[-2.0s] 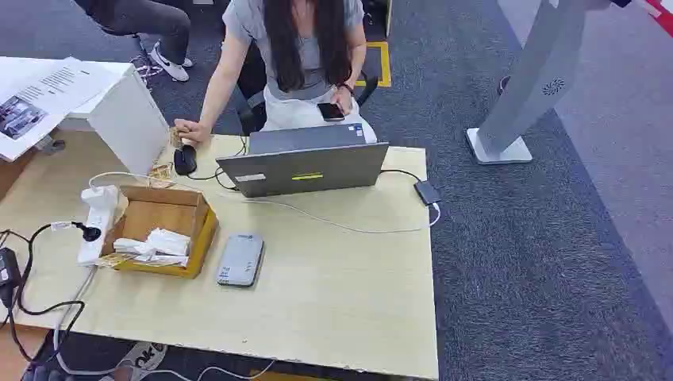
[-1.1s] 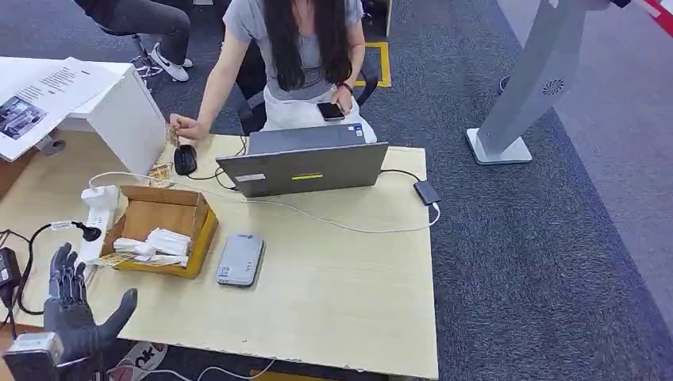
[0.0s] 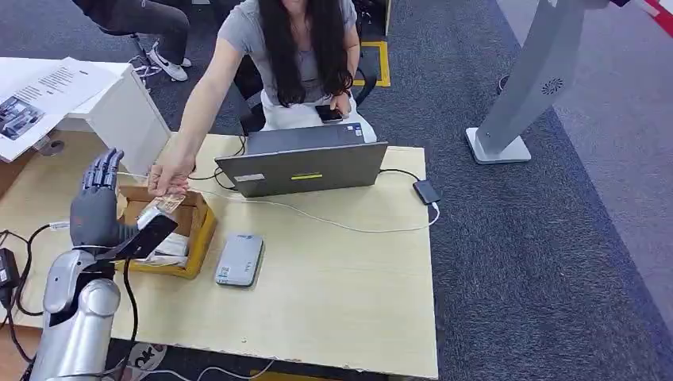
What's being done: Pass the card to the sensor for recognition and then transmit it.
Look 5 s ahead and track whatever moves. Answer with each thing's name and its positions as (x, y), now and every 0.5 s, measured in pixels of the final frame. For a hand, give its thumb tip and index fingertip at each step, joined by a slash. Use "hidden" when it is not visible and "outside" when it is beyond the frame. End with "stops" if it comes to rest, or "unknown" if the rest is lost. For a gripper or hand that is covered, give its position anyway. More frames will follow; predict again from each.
yellow printed card: (162, 206) (150, 197) (138, 188) (142, 185) (154, 194) (206, 226) (221, 240) (230, 250) (225, 239) (196, 200) (145, 140)
robot hand: (143, 227)/(120, 152) (146, 209)/(125, 144) (148, 192)/(130, 137) (147, 189)/(139, 158) (161, 196)/(164, 186) (211, 229)/(214, 218) (226, 243)/(229, 233) (233, 253)/(236, 243) (228, 242)/(232, 232) (199, 203)/(203, 193) (146, 143)/(149, 133)
human hand on the left: (161, 194)/(151, 192) (151, 186)/(142, 185) (142, 179)/(134, 178) (188, 153)/(174, 155) (244, 115)/(243, 126) (310, 111)/(306, 119) (317, 102)/(314, 115) (321, 104)/(315, 119) (321, 104)/(316, 120) (318, 104)/(314, 119) (312, 105)/(311, 118)

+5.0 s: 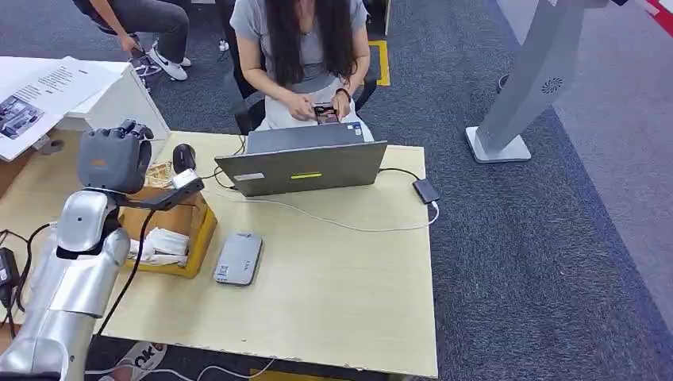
yellow printed card: (145, 140) (118, 126) (121, 126) (164, 135) (206, 144) (208, 158) (208, 163) stops
robot hand: (146, 143)/(149, 133) (115, 130)/(116, 118) (115, 130)/(116, 118) (125, 148)/(120, 113) (136, 166)/(125, 107) (160, 232)/(154, 180) (170, 293)/(171, 243) (162, 306)/(167, 249) (162, 294)/(166, 235) (164, 285)/(168, 227) (159, 280)/(161, 221)
human hand on the left: (312, 105)/(311, 118) (239, 104)/(224, 109) (119, 119)/(122, 130) (162, 127)/(159, 130) (205, 135)/(197, 129) (275, 108)/(271, 120) (312, 96)/(309, 120) (317, 96)/(314, 119) stops

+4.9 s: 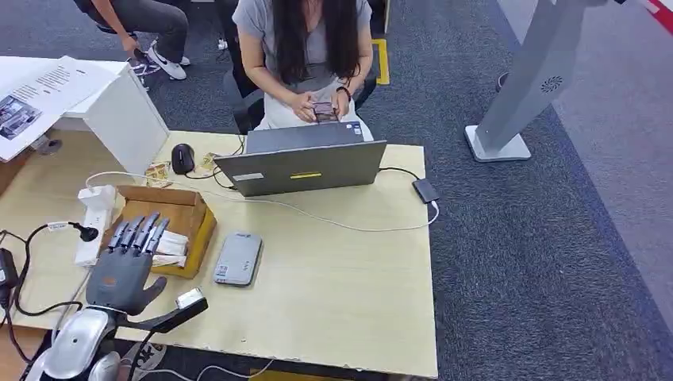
robot hand: (163, 279)/(166, 220) (142, 286)/(141, 227) (138, 292)/(136, 233) (142, 286)/(140, 227) (148, 281)/(145, 222) (154, 281)/(149, 224) (154, 282)/(149, 225) (151, 278)/(150, 244) (149, 267)/(149, 246) (146, 253)/(146, 236) (143, 240)/(143, 226)
human hand on the left: (316, 101)/(314, 119) (320, 100)/(314, 120) (316, 102)/(313, 120) (317, 101)/(314, 120) (320, 101)/(314, 120) (317, 100)/(313, 120) (314, 101)/(314, 119) (309, 101)/(311, 118) (286, 111)/(287, 123) (250, 126)/(247, 132) (214, 142)/(208, 141)

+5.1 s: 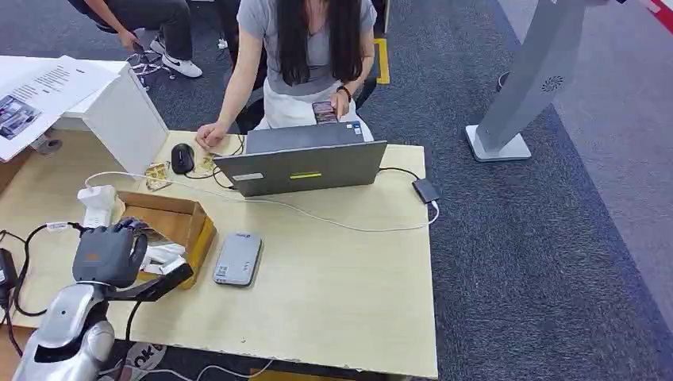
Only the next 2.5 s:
yellow printed card: (146, 233) (143, 188) (126, 125) (120, 83) (192, 145) (197, 162)
robot hand: (142, 237)/(142, 224) (132, 189)/(131, 178) (118, 128)/(121, 116) (109, 88)/(109, 74) (122, 126)/(109, 62) (122, 226)/(79, 172)
human hand on the left: (207, 145)/(200, 143) (205, 143)/(192, 142) (174, 129)/(158, 135) (126, 83)/(118, 96) (191, 137)/(187, 136) (241, 116)/(230, 120)

